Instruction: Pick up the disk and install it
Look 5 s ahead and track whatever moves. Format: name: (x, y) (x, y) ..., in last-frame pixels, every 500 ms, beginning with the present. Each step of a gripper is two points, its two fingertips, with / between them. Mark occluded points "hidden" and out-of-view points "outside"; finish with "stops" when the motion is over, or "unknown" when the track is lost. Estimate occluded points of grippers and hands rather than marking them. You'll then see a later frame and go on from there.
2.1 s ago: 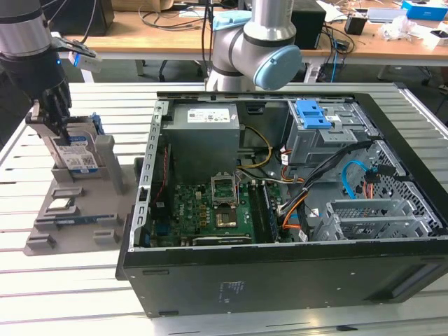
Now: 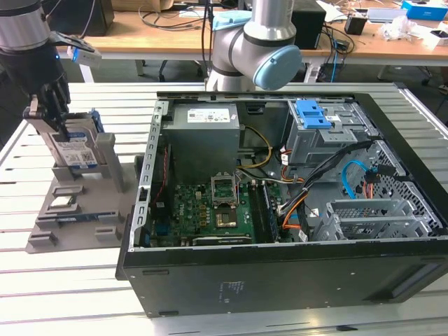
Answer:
hard disk in blue caddy: (75, 144) (74, 139) (72, 134) (71, 129) (70, 124) (68, 119) (66, 113) (64, 107) (61, 100) (57, 91) (54, 83)
gripper: (67, 131)/(63, 140) (66, 127)/(62, 136) (64, 123)/(60, 132) (62, 117)/(58, 127) (60, 113)/(56, 122) (57, 105)/(53, 114) (54, 98)/(49, 107) (51, 89)/(46, 98) (48, 83)/(43, 92) (45, 76)/(39, 84) (41, 67)/(35, 76)

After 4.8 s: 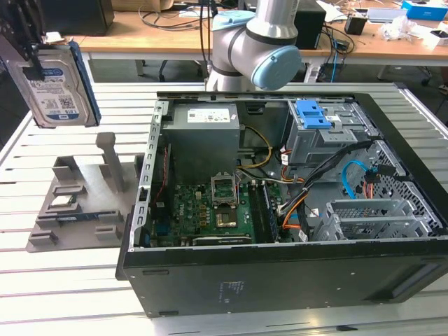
hard disk in blue caddy: (55, 86) (52, 78) (49, 71) (46, 63) (41, 51) (39, 44) (35, 35) (30, 23) (25, 11) (24, 7) (32, 6)
gripper: (43, 70)/(37, 79) (38, 61)/(32, 69) (35, 53)/(29, 62) (31, 45)/(25, 53) (26, 33)/(19, 41) (22, 24)/(15, 32) (17, 13)/(9, 21) outside/(2, 6) outside outside outside

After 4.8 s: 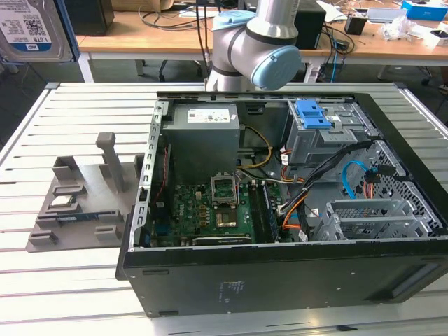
hard disk in blue caddy: (23, 6) (46, 7) (68, 7) (90, 7) (113, 8) (134, 8) (153, 8) (172, 8) (191, 8) (210, 8) (229, 8)

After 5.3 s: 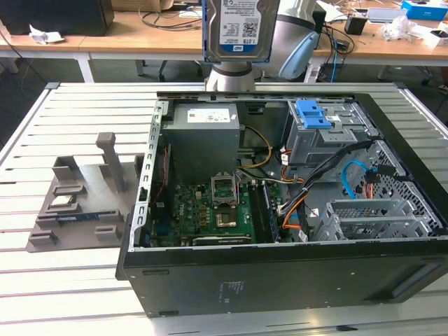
hard disk in blue caddy: (241, 8) (257, 8) (272, 9) (286, 9) (296, 10) (301, 11) (302, 12) (304, 14) (306, 17) (308, 19) (309, 21)
gripper: outside outside outside outside outside outside outside outside outside/(305, 1) outside/(307, 3) outside/(308, 5)

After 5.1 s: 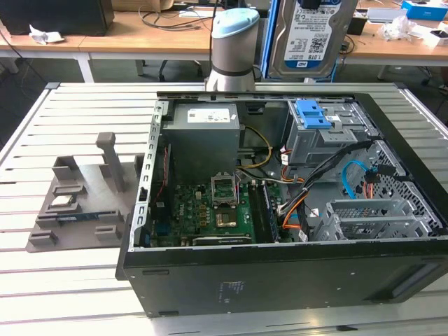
hard disk in blue caddy: (309, 21) (311, 23) (312, 25) (314, 27) (315, 29) (317, 31) (319, 33) (322, 37) (324, 40) (328, 44) (330, 47)
gripper: outside/(308, 6) (303, 0)/(310, 8) (305, 2)/(311, 10) (306, 4)/(313, 12) (307, 5)/(314, 13) (308, 7)/(315, 15) (309, 9)/(316, 18) (311, 13)/(319, 21) (314, 16)/(322, 25) (317, 20)/(325, 29) (319, 23)/(328, 33)

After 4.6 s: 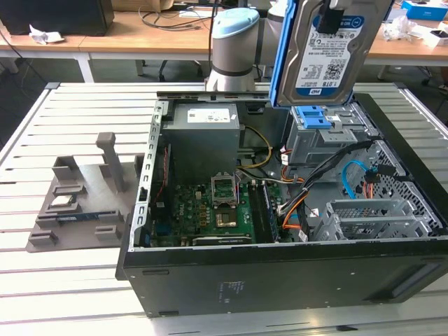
hard disk in blue caddy: (328, 45) (331, 48) (334, 53) (339, 59) (342, 63) (346, 68) (351, 75) (360, 89) (365, 96) (367, 99) (369, 102)
gripper: (317, 20)/(325, 30) (320, 24)/(328, 34) (323, 28)/(332, 38) (326, 32)/(335, 43) (329, 37)/(339, 49) (332, 41)/(342, 53) (336, 46)/(347, 59) (342, 55)/(354, 69) (351, 67)/(362, 83) (354, 68)/(365, 84) (358, 73)/(369, 89)

